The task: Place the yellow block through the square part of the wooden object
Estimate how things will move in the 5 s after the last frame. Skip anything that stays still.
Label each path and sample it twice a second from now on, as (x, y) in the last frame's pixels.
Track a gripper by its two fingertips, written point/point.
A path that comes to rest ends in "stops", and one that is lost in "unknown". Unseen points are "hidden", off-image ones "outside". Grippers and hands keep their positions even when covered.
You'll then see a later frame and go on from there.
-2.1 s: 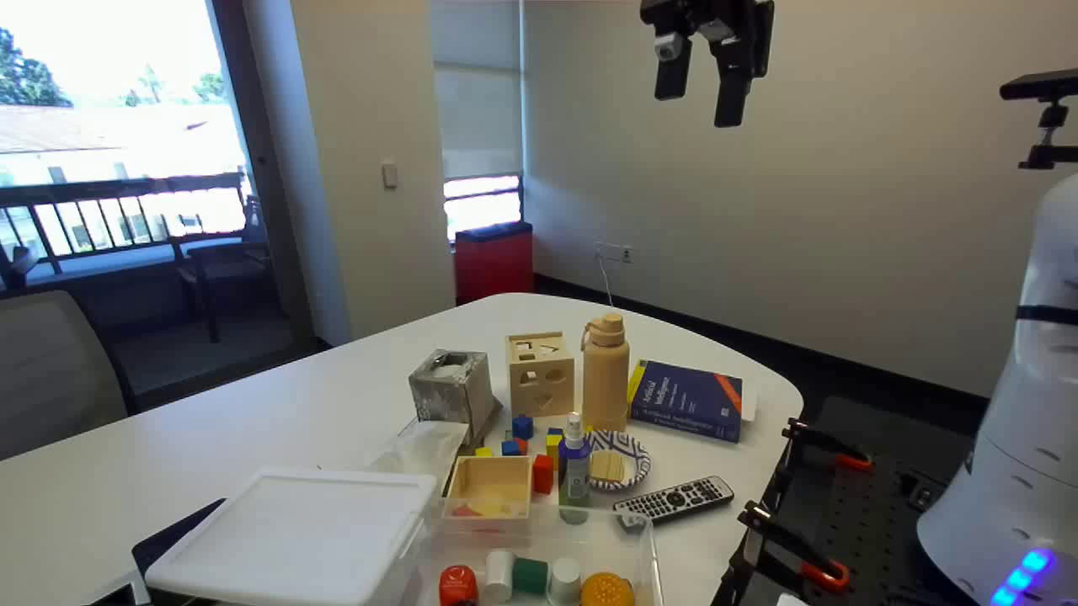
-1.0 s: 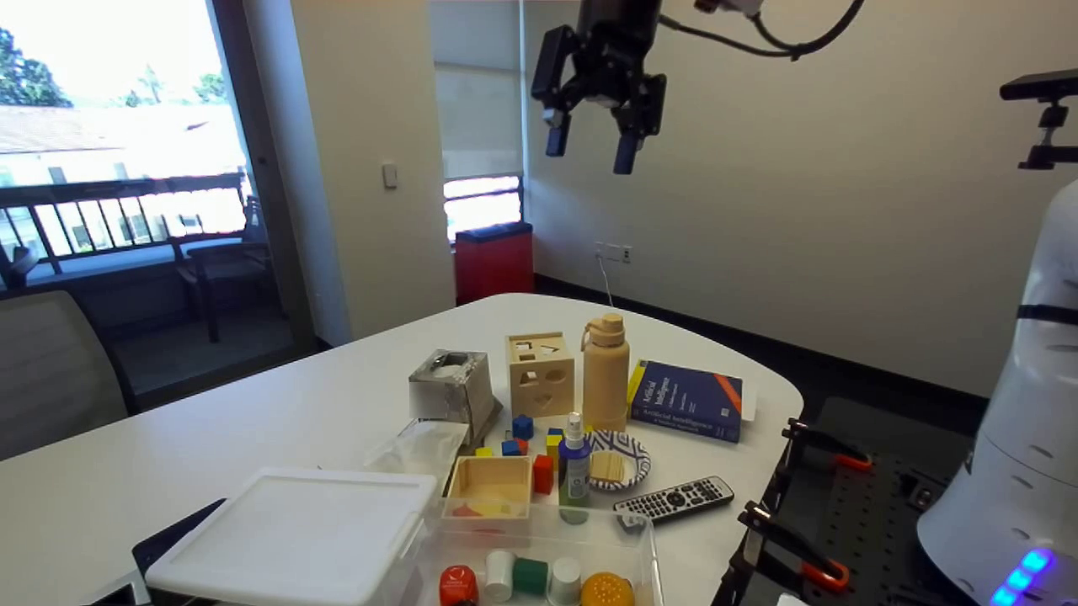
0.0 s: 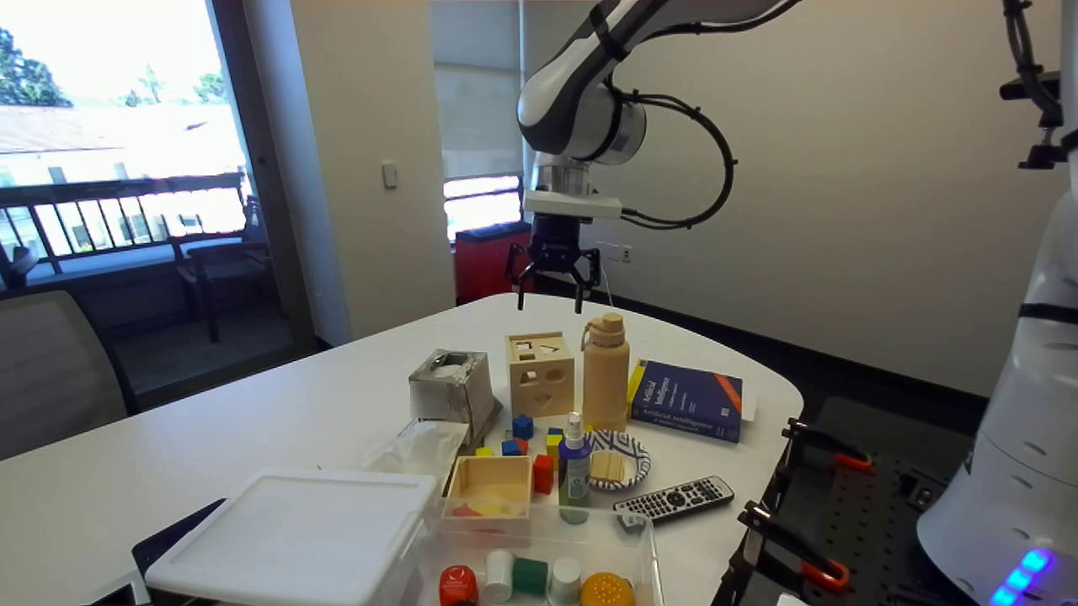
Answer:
yellow rectangular block: (554, 451) (554, 451) (554, 451) (554, 451) (554, 451) (554, 451) (552, 451) (542, 425) (524, 370) (506, 314) (515, 302)
gripper: (575, 314)/(522, 310) (579, 357)/(529, 353) (590, 397)/(542, 395) (590, 420)/(544, 419) (579, 432)/(533, 431) (575, 439)/(530, 437) (562, 445)/(540, 444) (555, 438)/(539, 437) (526, 371)/(509, 369) (509, 303)/(493, 302) (524, 298)/(509, 298)

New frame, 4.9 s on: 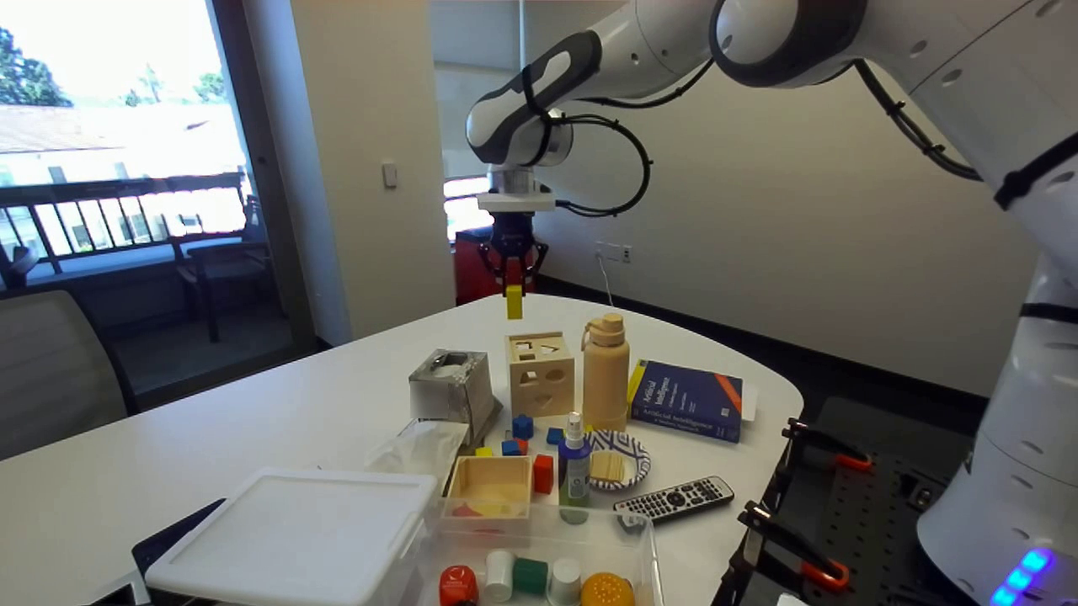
yellow rectangular block: (514, 301) (526, 311) (527, 323) (529, 334) (529, 341) (528, 344) (527, 345) (527, 345) (526, 348) (526, 352) hidden
gripper: (521, 297)/(506, 297) (532, 304)/(517, 305) (533, 318)/(519, 319) (534, 327)/(520, 329) (535, 337)/(521, 339) (533, 338)/(519, 339) (533, 339)/(520, 341) (534, 340)/(520, 342) (532, 342)/(518, 344) (533, 346)/(519, 349) (537, 328)/(503, 332)

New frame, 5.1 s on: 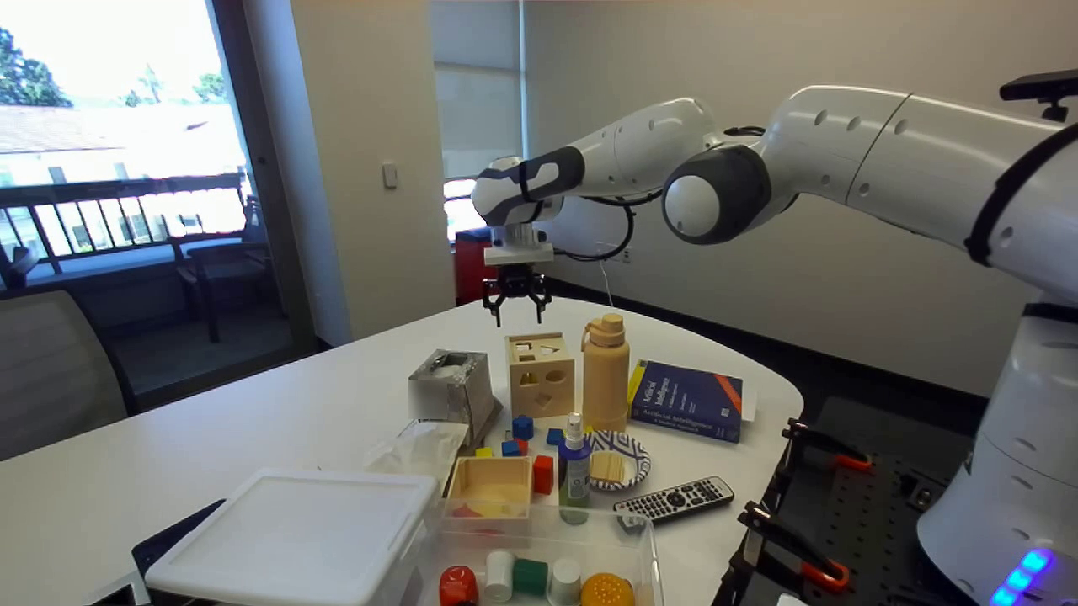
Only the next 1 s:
gripper: (537, 324)/(501, 327) (530, 289)/(488, 290) (513, 258)/(469, 258)

